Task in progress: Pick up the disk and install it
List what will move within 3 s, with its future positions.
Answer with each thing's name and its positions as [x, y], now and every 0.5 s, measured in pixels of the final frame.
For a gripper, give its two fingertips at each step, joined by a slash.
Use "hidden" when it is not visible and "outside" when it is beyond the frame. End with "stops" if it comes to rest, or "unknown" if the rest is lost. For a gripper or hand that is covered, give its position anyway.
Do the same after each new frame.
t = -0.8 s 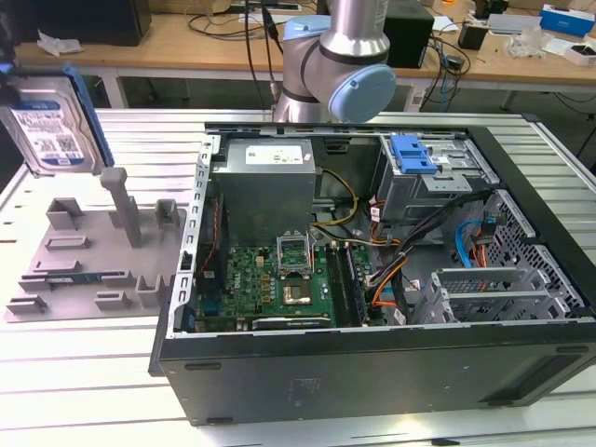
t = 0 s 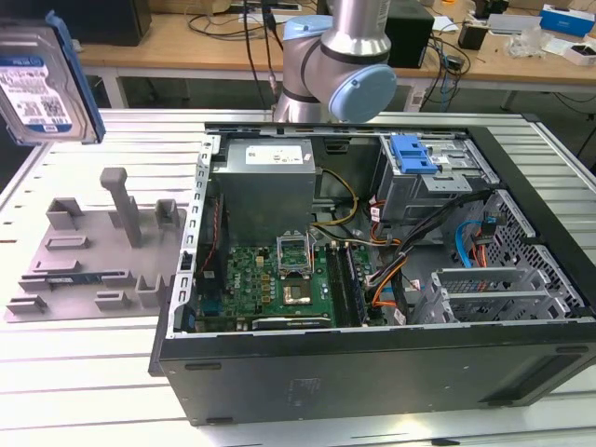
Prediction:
hard drive in blue caddy: [39, 82] [32, 59] [30, 50] [30, 51] [35, 60] [48, 67] [67, 74]
gripper: outside outside outside outside outside outside [20, 30]/[7, 42]

